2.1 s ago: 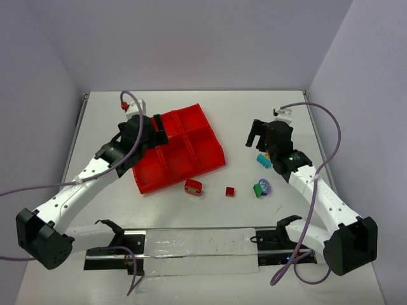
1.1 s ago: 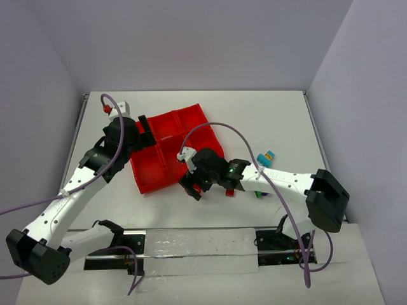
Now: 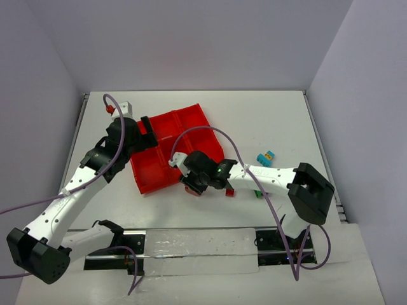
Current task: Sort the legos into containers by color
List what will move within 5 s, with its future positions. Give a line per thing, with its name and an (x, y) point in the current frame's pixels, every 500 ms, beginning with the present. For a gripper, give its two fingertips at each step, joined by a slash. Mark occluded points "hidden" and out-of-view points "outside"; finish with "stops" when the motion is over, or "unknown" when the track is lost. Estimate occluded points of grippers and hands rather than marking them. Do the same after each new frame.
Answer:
small green brick: hidden hidden hidden (197, 166) (196, 164) (196, 164) (196, 163) (186, 158) (167, 147) (164, 142) (169, 145)
red brick: hidden hidden hidden (198, 158) (197, 156) (196, 155) (197, 153) (203, 144) (207, 131) (202, 137) (200, 145)
rounded red lego piece: (193, 191) (192, 185) (192, 178) (192, 172) (193, 171) (193, 170) (192, 170) (182, 166) (164, 155) (162, 150) (165, 153)
robot's left gripper: (133, 141)/(155, 135) (137, 138)/(156, 132) (170, 144)/(179, 149) (185, 157)/(187, 166) (192, 162)/(194, 169) (196, 164)/(197, 167) (196, 163)/(197, 166) (184, 160)/(187, 162) (162, 149)/(167, 147) (161, 146)/(166, 144) (168, 149)/(173, 148)
robot's right gripper: (192, 188)/(196, 182) (198, 167)/(203, 161) (203, 160)/(206, 155) (200, 163)/(201, 159) (199, 161)/(200, 157) (199, 161)/(199, 157) (200, 159)/(201, 156) (203, 146)/(207, 143) (206, 132)/(212, 131) (199, 138)/(207, 136) (197, 134)/(210, 131)

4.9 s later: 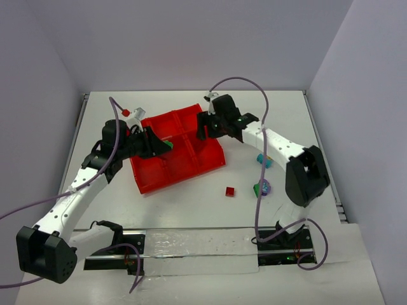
small green brick: (168, 145) (180, 148) stops
rounded red lego piece: (163, 153) (176, 154) (176, 151) (176, 149) (176, 149) (175, 151) stops
robot's left gripper: (165, 148)/(170, 147) (180, 149)/(182, 151) (181, 146)/(181, 149) (181, 144)/(181, 147) (181, 145)/(181, 148) (179, 143)/(181, 151) (174, 147)/(177, 154) (176, 151)/(177, 154) stops
robot's right gripper: (197, 136)/(210, 133) (195, 146)/(201, 136) (189, 159)/(192, 149) (183, 155)/(184, 148) (180, 157)/(181, 153) (180, 158)/(180, 154) (181, 157)/(182, 153) (182, 159)/(183, 154) (183, 153)/(185, 144) (181, 152)/(180, 148) (180, 152)/(180, 147)

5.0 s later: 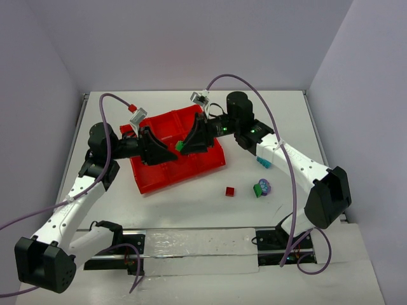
small green brick: (180, 146) (179, 146) (180, 143) (183, 131) (192, 119) hidden hidden (188, 121) stops
rounded red lego piece: (176, 154) (176, 154) (176, 155) (175, 163) (167, 155) (164, 153) (164, 152) (165, 151) (172, 151) (175, 155) (175, 156)
robot's left gripper: (177, 152)/(177, 156) (176, 152)/(177, 155) (176, 152)/(176, 156) (175, 161)/(176, 164) (163, 152)/(168, 152) (159, 151)/(164, 150) (158, 149)/(163, 148) (159, 148)/(164, 147) (169, 148)/(172, 149) (172, 154)/(173, 156) (173, 155)/(174, 157)
robot's right gripper: (180, 152)/(180, 147) (180, 150)/(179, 146) (179, 150)/(179, 146) (181, 136)/(181, 133) (190, 119)/(197, 118) (186, 116)/(193, 114) (185, 115)/(193, 114) (181, 107)/(195, 104) (189, 132)/(197, 125) (181, 154)/(183, 145) (177, 161)/(177, 155)

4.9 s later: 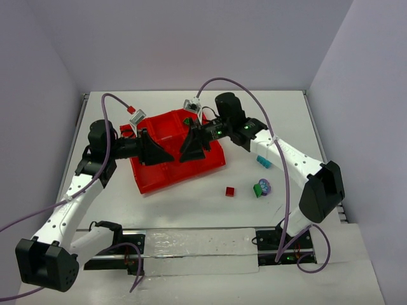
rounded red lego piece: (175, 156) (175, 157) (175, 156) (173, 157) (169, 151) (170, 141) (189, 140) (198, 144) (200, 146) (203, 150) (205, 152)
robot's left gripper: (172, 154)/(174, 157) (173, 155)/(174, 158) (172, 155)/(173, 158) (171, 159)/(172, 162) (164, 147)/(168, 147) (160, 138)/(166, 136) (177, 135)/(183, 133) (196, 141)/(202, 140) (195, 143)/(202, 142) (192, 142)/(204, 141) (191, 140)/(207, 139)
robot's right gripper: (179, 161)/(178, 153) (177, 160)/(177, 156) (179, 156)/(178, 153) (188, 143)/(187, 140) (199, 131)/(204, 130) (206, 147)/(212, 146) (205, 139)/(219, 137) (234, 154)/(250, 154) (235, 158)/(251, 158) (234, 166)/(249, 166) (224, 178)/(239, 179)

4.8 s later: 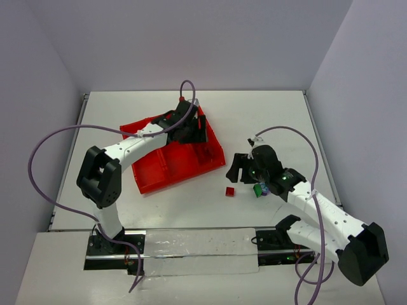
small square red brick: (230, 191) (230, 191) (230, 191) (230, 191) hidden hidden (206, 152) stops
purple flower lego with green brick: (262, 188) hidden hidden hidden (262, 188) (262, 188) (262, 188) (262, 188) (262, 188) (258, 189) (239, 191)
robot's left gripper: (192, 141)/(207, 140) (180, 131)/(200, 129) (174, 136)/(194, 134) (173, 138)/(194, 135) (173, 139)/(193, 137) (157, 133)/(177, 129) (159, 133)/(178, 129) (163, 135)/(182, 132) (165, 136)/(184, 133) stops
robot's right gripper: (227, 175)/(242, 175) (222, 182)/(236, 184) (223, 188)/(236, 191) (226, 190)/(231, 191) (213, 162)/(220, 162) (197, 144)/(214, 143) (244, 137)/(260, 141) (264, 154)/(277, 163) (260, 167)/(273, 178) (251, 176)/(266, 187) (229, 182)/(245, 189)

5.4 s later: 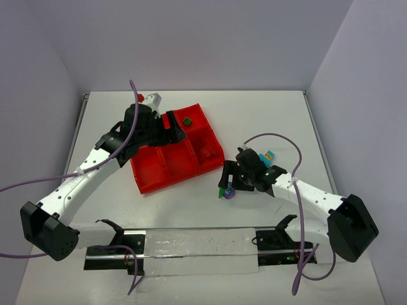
purple flower lego with green brick: (227, 191) (227, 191) (226, 192) (220, 190) (221, 190) (221, 189) (221, 188) hidden (219, 173) (219, 173) hidden
robot's left gripper: (167, 138)/(185, 135) (167, 138)/(185, 135) (167, 138)/(185, 135) (167, 138)/(185, 135) (167, 138)/(185, 135) (167, 138)/(185, 135) (167, 138)/(185, 135) (185, 144)/(200, 142) (204, 165)/(214, 163) (214, 175)/(222, 173) (219, 174)/(223, 173)
robot's right gripper: (219, 185)/(237, 187) (221, 190)/(239, 188) (215, 199)/(232, 198) (206, 195)/(223, 189) (216, 194)/(235, 188) (212, 191)/(231, 186) (215, 189)/(230, 186) (215, 177)/(230, 172) (213, 177)/(226, 170) (213, 177)/(226, 169) (212, 178)/(229, 167)

